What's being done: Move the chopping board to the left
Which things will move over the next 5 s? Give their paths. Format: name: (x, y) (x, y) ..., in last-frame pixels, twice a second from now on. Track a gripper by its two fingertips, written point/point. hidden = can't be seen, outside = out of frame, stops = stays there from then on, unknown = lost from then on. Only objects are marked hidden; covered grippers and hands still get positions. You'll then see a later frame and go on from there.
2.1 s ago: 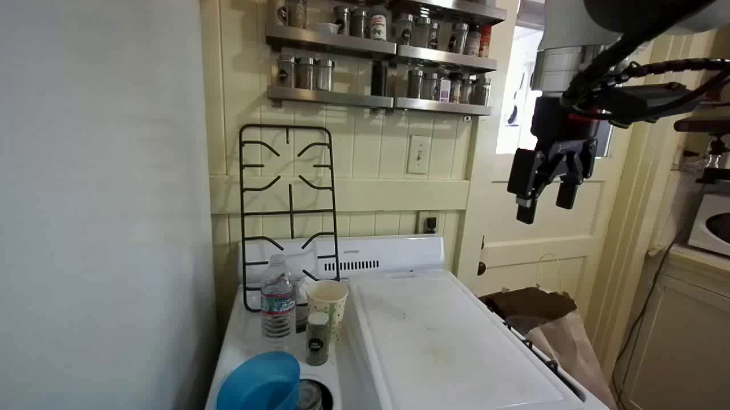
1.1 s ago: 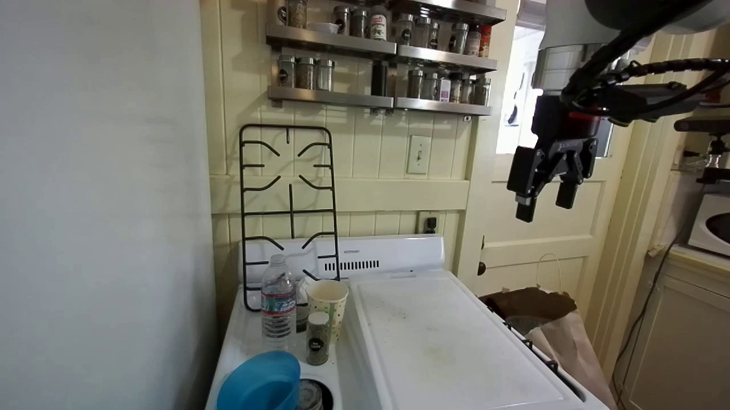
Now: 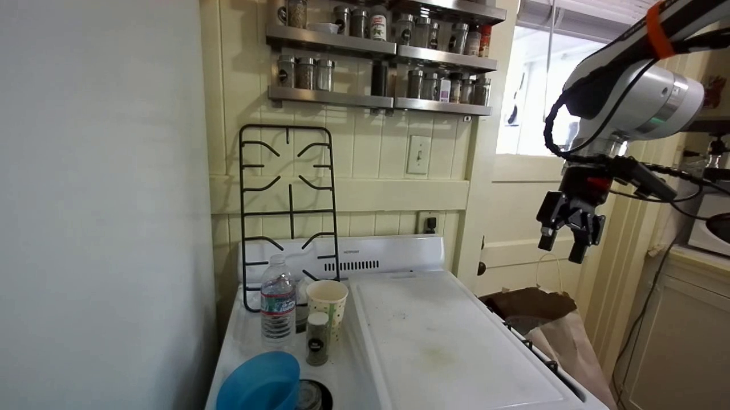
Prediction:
gripper: (572, 262)/(545, 250) (576, 271)/(553, 251) (588, 291)/(579, 260) (571, 300)/(558, 269) (566, 305)/(551, 275) (537, 311)/(534, 280) (521, 307)/(525, 277) (516, 306)/(519, 275) (502, 307)/(504, 274) (496, 309)/(496, 275) (488, 316)/(485, 282)

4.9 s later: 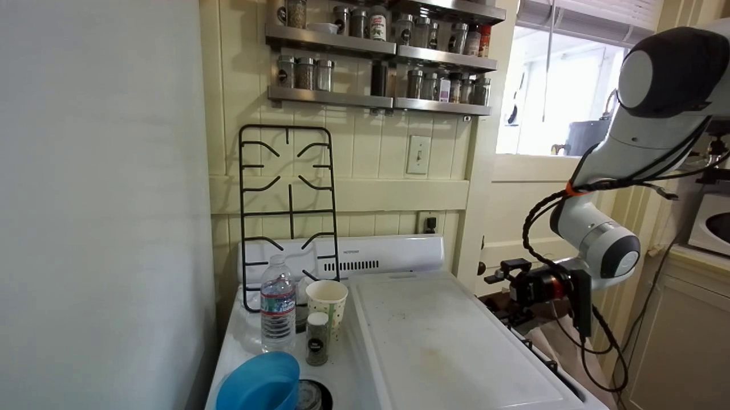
white chopping board: (439, 339) (439, 339) (439, 339) (439, 339) (439, 339) (439, 339) (439, 339) (439, 339) (438, 339) (432, 339) (425, 337)
gripper: (490, 316)/(486, 282) (486, 317)/(481, 284) (495, 325)/(490, 291) (496, 317)/(497, 289) (491, 312)/(490, 284) (491, 315)/(487, 283) (488, 317)/(483, 285) (474, 316)/(468, 284) (468, 322)/(463, 287) (466, 311)/(465, 277) (462, 307)/(461, 288)

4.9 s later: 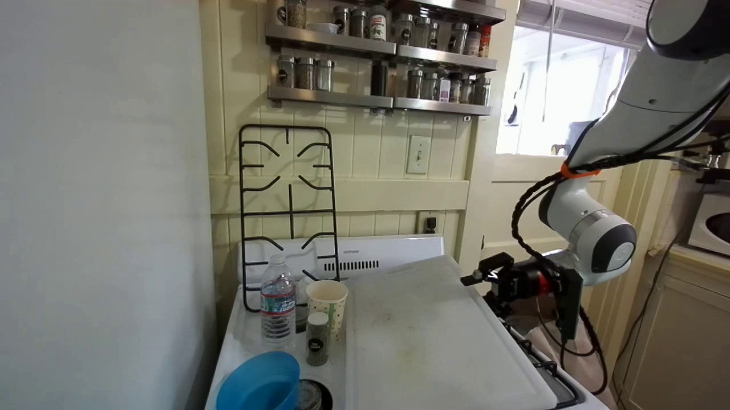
white chopping board: (425, 337) (423, 336) (425, 337) (466, 329) (477, 320) (476, 319) (465, 320) (445, 309) (431, 301) (425, 298) (420, 296)
gripper: (463, 308)/(462, 283) (460, 306)/(459, 299) (464, 307)/(464, 301) (505, 293)/(505, 287) (509, 279)/(509, 273) (504, 274)/(503, 269) (493, 273)/(491, 267) (455, 251)/(452, 247) (436, 235)/(430, 231) (425, 231)/(420, 228) (422, 230)/(417, 227)

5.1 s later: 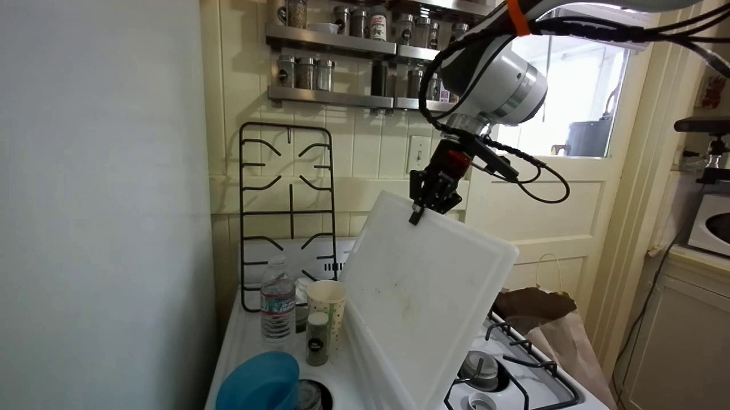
white chopping board: (419, 295) (403, 289) (398, 286) (397, 289) (391, 295) (388, 297) (386, 297) (392, 287) (392, 271) (395, 260) (399, 259)
gripper: (419, 227)/(413, 225) (391, 218)/(385, 217) (385, 216)/(378, 216) (380, 223)/(373, 223) (372, 226)/(365, 227) (372, 228)/(359, 230) (370, 231)/(362, 233) (377, 232)/(370, 233) (376, 208)/(369, 208) (378, 196)/(371, 195) (385, 206)/(379, 206)

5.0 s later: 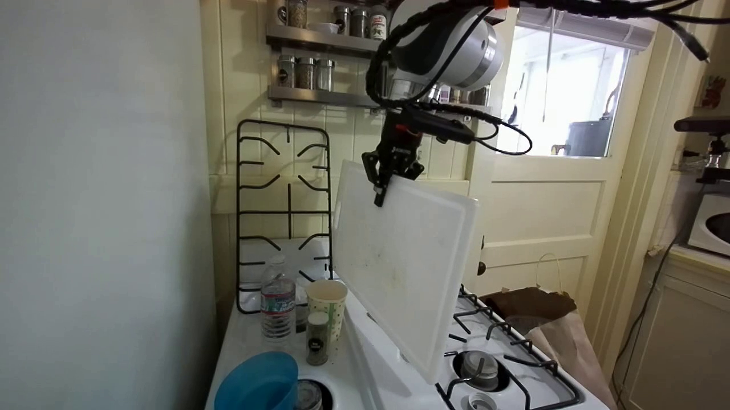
white chopping board: (399, 259) (398, 280) (396, 301) (398, 299) (435, 273) (408, 239) (381, 205) (344, 194) (313, 183) (291, 186) (281, 209)
gripper: (385, 206)/(379, 206) (380, 234)/(373, 235) (380, 234)/(373, 235) (381, 234)/(374, 234) (423, 210)/(416, 210) (411, 172)/(403, 172) (364, 140)/(355, 141) (329, 127)/(319, 127) (297, 115)/(287, 115) (269, 108)/(259, 107) (270, 132)/(260, 131)

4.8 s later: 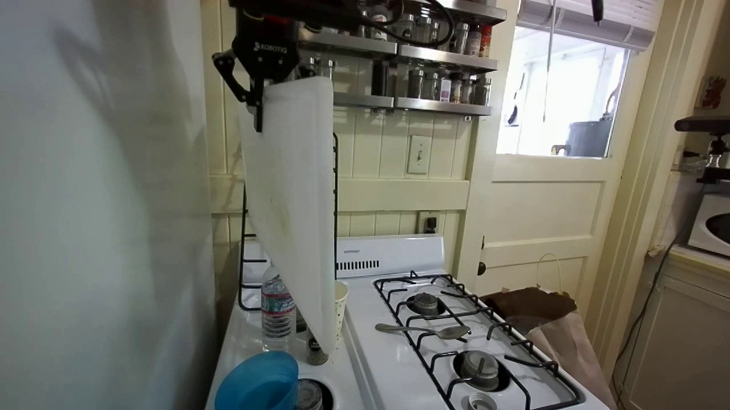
white chopping board: (286, 198) (272, 225) (257, 249) (242, 272) (227, 295) (229, 310) (227, 309) (237, 313) (272, 318) (281, 311) (267, 325)
blue plastic bowl: (259, 386) (259, 386) (259, 386) (260, 386) (260, 386) (271, 383) (289, 383) (305, 383) (346, 385) (353, 379) (382, 373)
clear water bottle: (278, 305) (278, 305) (279, 305) (280, 305) (281, 304) (281, 304) (281, 304) (288, 304) (321, 302) (323, 301) (327, 300)
dotted paper cup: (326, 309) (326, 309) (326, 309) (326, 309) (326, 309) (326, 309) (326, 309) (330, 307) (347, 299) stops
spice jar with silver lid: (317, 339) (317, 339) (317, 339) (317, 339) (317, 339) (317, 339) (318, 339) (320, 339) (327, 341) (327, 341) (338, 336)
small glass jar with white lid: (298, 307) (298, 307) (298, 307) (298, 307) (298, 307) (298, 307) (298, 307) (300, 305) (308, 296) stops
gripper: (271, 130)/(260, 130) (260, 143)/(250, 143) (228, 178)/(217, 179) (226, 200)/(215, 201) (227, 215)/(217, 215) (225, 226)/(215, 227) (234, 229)/(223, 229) (247, 231)/(236, 232) (278, 233)/(268, 235) (274, 229)/(264, 232) (267, 211)/(249, 216)

